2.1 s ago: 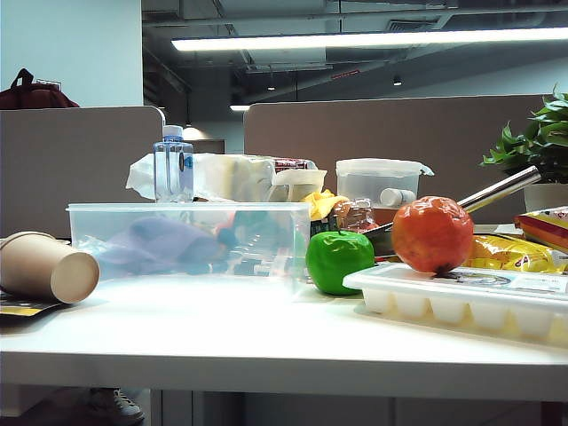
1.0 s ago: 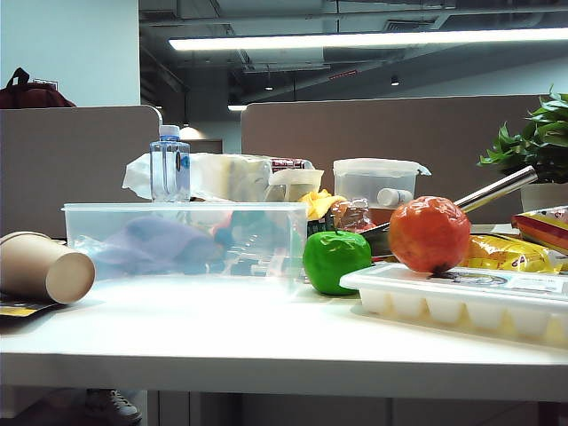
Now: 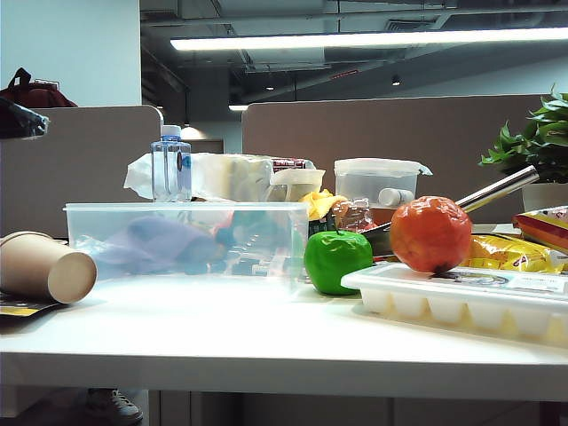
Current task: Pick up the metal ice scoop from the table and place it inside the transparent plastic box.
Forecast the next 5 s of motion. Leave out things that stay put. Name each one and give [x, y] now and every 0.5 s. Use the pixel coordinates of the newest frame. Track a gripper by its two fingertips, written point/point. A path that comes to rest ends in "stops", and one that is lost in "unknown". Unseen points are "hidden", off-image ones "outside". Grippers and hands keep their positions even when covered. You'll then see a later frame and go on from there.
metal ice scoop: [414, 228] [414, 228] [414, 228] [414, 228] [414, 228] [414, 228] [414, 228] [414, 228] [408, 219] [370, 168] [304, 110]
robot's left gripper: [44, 127]/[44, 127] [49, 149]/[49, 149] [43, 147]/[43, 147] [38, 134]/[38, 134] stops
robot's right gripper: outside outside outside outside outside [514, 102]/[534, 167] [477, 142]/[497, 198] [486, 151]/[507, 205] [487, 186]/[491, 196] [483, 146]/[487, 156] [369, 44]/[373, 55]

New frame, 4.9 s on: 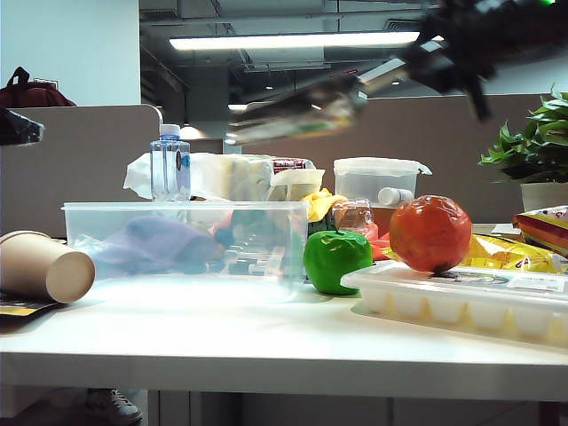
metal ice scoop: [319, 104] [216, 146] [170, 200] [171, 245] [175, 255] stops
robot's left gripper: [39, 135]/[39, 135] [38, 134]/[38, 134] [39, 134]/[39, 134] [39, 135]/[39, 135] [10, 143]/[10, 143] outside outside outside outside outside outside
robot's right gripper: [396, 60]/[399, 71] [257, 77]/[262, 87] [227, 123]/[234, 135] [258, 67]/[273, 98] [311, 105]/[313, 106] [380, 61]/[381, 63] outside outside outside stops

